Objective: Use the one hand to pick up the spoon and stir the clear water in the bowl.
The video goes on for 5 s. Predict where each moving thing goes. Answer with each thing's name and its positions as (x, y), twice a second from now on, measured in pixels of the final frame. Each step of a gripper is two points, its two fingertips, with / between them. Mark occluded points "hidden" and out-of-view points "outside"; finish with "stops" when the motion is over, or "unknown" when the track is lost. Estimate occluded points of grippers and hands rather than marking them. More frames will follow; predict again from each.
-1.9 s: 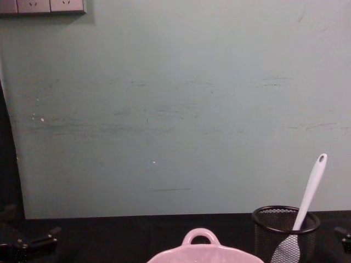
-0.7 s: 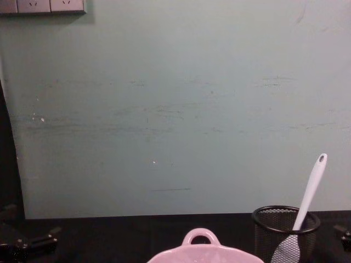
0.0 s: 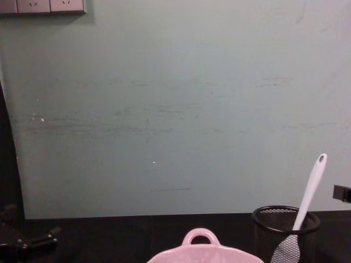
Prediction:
white silicone spatula: (299, 219) (299, 219) (299, 219) (300, 219) (300, 219) (301, 219) (302, 178) (299, 130) (261, 120) (231, 169) (222, 221)
robot's right gripper: (338, 193)/outside (316, 184)/(350, 201) (296, 172)/(329, 189) (295, 171)/(327, 187) (301, 174)/(319, 183) (310, 178)/(315, 180) (311, 147)/(315, 148) (309, 79)/(314, 79) (270, 49)/(273, 50) (220, 112)/(224, 111) (220, 166)/(224, 163)

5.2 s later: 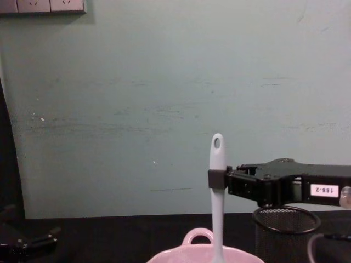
white silicone spatula: (218, 238) (187, 250) (168, 232) (198, 218) (225, 229) (206, 226) (187, 224) (177, 226) (181, 235) (185, 244) (191, 245)
robot's right gripper: (213, 177)/(217, 174) (183, 191)/(187, 189) (162, 183)/(167, 180) (192, 172)/(197, 170) (219, 180)/(223, 177) (197, 189)/(202, 187) (164, 184)/(169, 182) (187, 170)/(192, 168) (218, 175)/(223, 173) (210, 192)/(215, 190) (166, 192)/(171, 190)

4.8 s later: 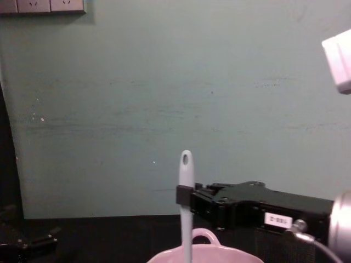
white silicone spatula: (187, 250) (196, 237) (206, 225) (211, 226) (177, 248) (173, 229) (202, 232) (219, 241) (187, 257) (171, 243) (192, 225)
robot's right gripper: (182, 193)/(187, 190) (160, 184)/(165, 182) (187, 173)/(192, 171) (204, 176)/(209, 174) (170, 190)/(176, 188) (166, 182)/(171, 179) (207, 174)/(212, 172) (216, 183)/(221, 181) (179, 201)/(184, 199) (158, 191)/(163, 189) (183, 177)/(188, 175)

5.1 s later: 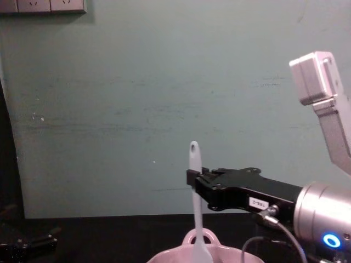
white silicone spatula: (199, 221) (224, 221) (210, 221) (196, 220) (182, 219) (197, 226) (212, 234) (196, 242) (184, 230) (203, 216) (218, 203)
robot's right gripper: (191, 175)/(196, 173) (218, 174)/(223, 172) (203, 179)/(207, 176) (172, 178)/(177, 176) (176, 173)/(181, 171) (203, 163)/(207, 161) (220, 175)/(224, 173) (194, 186)/(199, 184) (175, 181)/(180, 179) (197, 170)/(202, 168) (219, 159)/(224, 157)

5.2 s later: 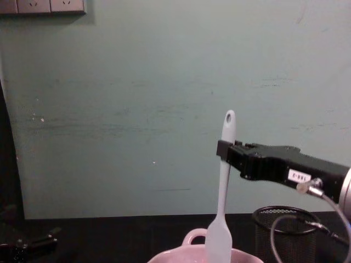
white silicone spatula: (222, 197) (240, 172) (264, 154) (291, 138) (302, 156) (299, 186) (300, 206) (299, 213) (298, 214) (297, 216) (298, 218)
robot's right gripper: (222, 148)/(227, 147) (243, 120)/(248, 120) (269, 97)/(274, 99) (305, 89)/(310, 91) (317, 110)/(322, 112) (314, 139)/(319, 141) (314, 160)/(319, 162) (311, 167)/(317, 169) (310, 172)/(315, 174) (308, 176)/(313, 178) (306, 174)/(315, 178)

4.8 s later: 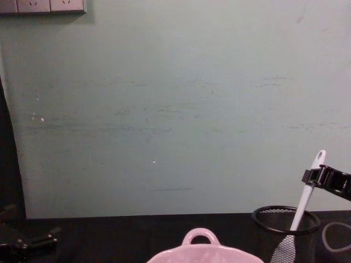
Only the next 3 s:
robot's right gripper: (308, 175)/(313, 178) (299, 171)/(319, 180) (291, 167)/(329, 182) (306, 161)/(347, 176) (350, 166)/outside outside outside

